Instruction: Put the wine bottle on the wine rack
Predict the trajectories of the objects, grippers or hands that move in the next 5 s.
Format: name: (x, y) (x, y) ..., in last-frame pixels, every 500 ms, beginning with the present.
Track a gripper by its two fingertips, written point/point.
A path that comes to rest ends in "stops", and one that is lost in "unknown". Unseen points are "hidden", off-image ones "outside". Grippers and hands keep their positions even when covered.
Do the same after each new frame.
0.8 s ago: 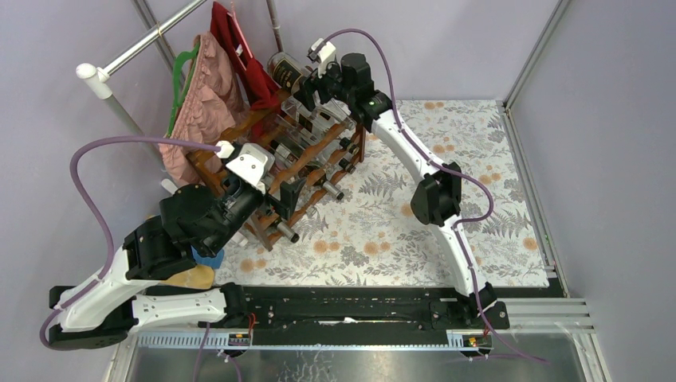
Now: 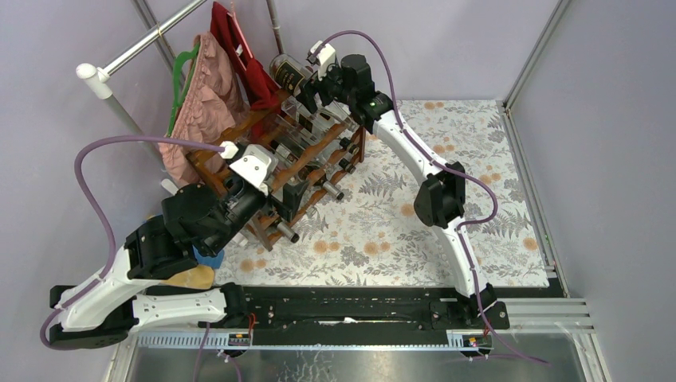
robot's left gripper: (276, 155)/(312, 181) (282, 156)/(317, 183) (283, 156)/(317, 184) (283, 156)/(317, 184) (285, 157)/(319, 185) (284, 157)/(318, 185) (284, 157)/(318, 185) (285, 157)/(318, 186) (290, 149)/(323, 180) (308, 113)/(343, 134) (263, 108)/(295, 127)
robot's right gripper: (297, 98)/(315, 79) (297, 98)/(315, 79) (296, 98)/(315, 80) (295, 97)/(315, 78) (294, 95)/(313, 75) (294, 95)/(314, 75) (294, 94)/(315, 74) (295, 89)/(317, 70) (308, 85)/(327, 64) (406, 98)/(438, 73) (470, 110)/(517, 98)

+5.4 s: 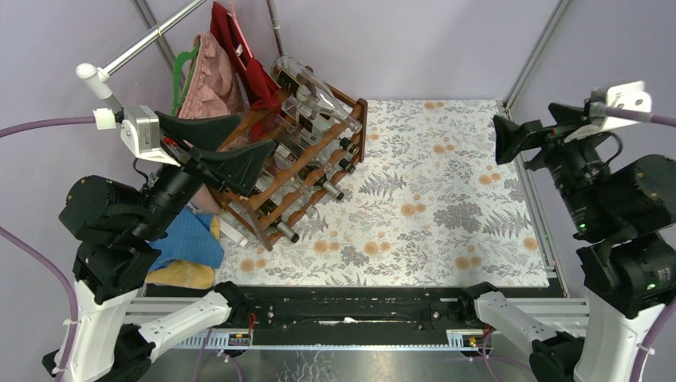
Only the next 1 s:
robot's left gripper: (243, 116)/(274, 140) (239, 104)/(270, 132) (257, 102)/(288, 130)
robot's right gripper: (495, 112)/(548, 101) (504, 80)/(562, 64) (518, 74)/(581, 57)

